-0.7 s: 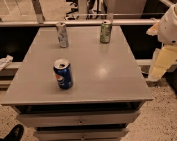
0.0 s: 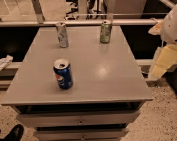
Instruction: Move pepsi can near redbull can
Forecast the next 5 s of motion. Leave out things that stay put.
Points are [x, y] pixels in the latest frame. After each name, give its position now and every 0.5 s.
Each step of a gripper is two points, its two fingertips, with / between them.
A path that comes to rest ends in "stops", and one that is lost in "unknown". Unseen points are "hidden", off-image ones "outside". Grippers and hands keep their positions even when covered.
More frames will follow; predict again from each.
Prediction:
robot gripper: [152, 78]/[150, 32] [138, 79]/[142, 35] [122, 80]/[129, 39] [105, 83]/[113, 42] [99, 86]/[107, 43] [97, 87]/[105, 44] [90, 91]/[98, 49] [83, 91]/[91, 51] [72, 92]/[81, 53] [62, 92]/[72, 56] [54, 90]/[64, 58]

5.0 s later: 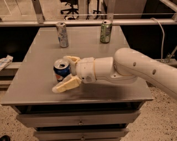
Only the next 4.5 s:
blue pepsi can: [63, 74] [64, 69] [66, 60] [69, 48] [72, 43] [74, 41] stops
robot gripper: [54, 90]/[64, 58] [53, 79]/[63, 57] [55, 66]/[64, 50] [59, 53]/[67, 39] [62, 47]/[70, 34] [65, 44]/[73, 33] [67, 41]/[76, 32] [64, 42]/[77, 31] [59, 48]/[82, 29] [64, 51]/[85, 30]

